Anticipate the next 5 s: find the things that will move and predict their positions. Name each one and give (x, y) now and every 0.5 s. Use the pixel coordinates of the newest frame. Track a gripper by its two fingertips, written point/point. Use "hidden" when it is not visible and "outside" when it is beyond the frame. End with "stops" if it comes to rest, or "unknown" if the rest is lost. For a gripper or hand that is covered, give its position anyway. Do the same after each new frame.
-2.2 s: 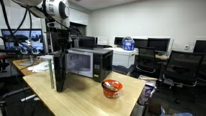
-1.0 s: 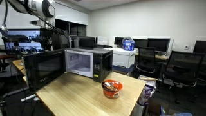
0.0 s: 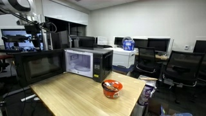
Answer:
gripper: (41, 52)/(40, 52) (42, 49)/(37, 50) (45, 46)/(33, 48) (54, 44)/(40, 46) (60, 46)/(43, 48) (65, 47)/(50, 49) (72, 45)/(59, 47) (73, 45)/(59, 47) (76, 45)/(63, 48) (81, 50)/(71, 53) (84, 53)/(77, 54)

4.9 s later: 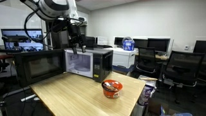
red instant noodle bowl: (112, 89) (112, 89) (112, 89) (112, 89) (112, 89) (112, 89) (112, 89) (112, 89) (112, 89) (111, 89) (106, 88)
gripper: (84, 52)/(76, 54) (87, 54)/(81, 55) (96, 58)/(89, 59) (99, 66)/(92, 66) (104, 73)/(97, 72) (113, 76)/(105, 75) (121, 75)/(112, 75) (127, 74)/(118, 75) (130, 77)/(125, 77) (127, 83)/(126, 83) (120, 88)/(120, 88)

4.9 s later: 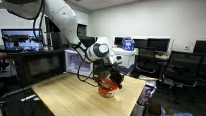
red instant noodle bowl: (108, 88) (95, 86) (83, 84) (74, 81) (71, 79) (70, 78) (70, 78) (70, 78) (72, 78) stops
gripper: (121, 88)/(121, 88) (108, 87)/(108, 87) (93, 85)/(93, 85) (79, 83)/(79, 83) (71, 79)/(70, 79) (64, 77)/(64, 78) (66, 73)/(59, 76) (69, 70)/(60, 76) (70, 70)/(63, 78) (73, 72)/(69, 77) (69, 76)/(63, 81)

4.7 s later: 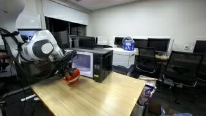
red instant noodle bowl: (72, 77) (73, 77) (73, 77) (73, 77) (73, 77) (73, 77) (74, 77) (75, 77) (78, 76) stops
gripper: (71, 76)/(67, 79) (68, 74)/(60, 81) (71, 70)/(63, 78) (72, 70)/(64, 77) (72, 71)/(63, 79) (71, 72)/(62, 80) (72, 72)/(64, 79) (74, 74)/(70, 78) (74, 75)/(73, 76) (74, 74)/(73, 75) (74, 67)/(73, 68)

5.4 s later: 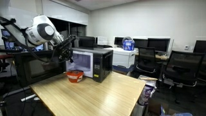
red instant noodle bowl: (75, 76) (75, 76) (75, 76) (75, 76) (75, 76) (76, 76) (78, 75) (78, 75) (79, 73) (79, 65) (78, 61)
gripper: (73, 62)/(72, 62) (69, 66)/(65, 69) (70, 65)/(61, 72) (71, 70)/(61, 76) (75, 69)/(68, 77) (77, 73)/(70, 80) (78, 73)/(73, 78) (75, 77)/(73, 78) (74, 78)/(73, 78) (75, 68)/(75, 68) (71, 62)/(71, 63)

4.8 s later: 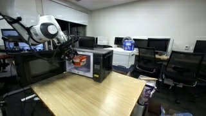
red instant noodle bowl: (79, 60) (76, 61) (77, 63) (79, 64) (80, 66) (76, 71) (78, 75) (81, 75) stops
gripper: (74, 63)/(74, 63) (69, 62)/(68, 63) (72, 63)/(72, 63) (75, 66)/(74, 66) (75, 65)/(75, 65) (77, 63)/(74, 65) (79, 61)/(72, 66) (81, 62)/(75, 67) (84, 64)/(78, 69) (85, 65)/(80, 71) (89, 65)/(84, 73)

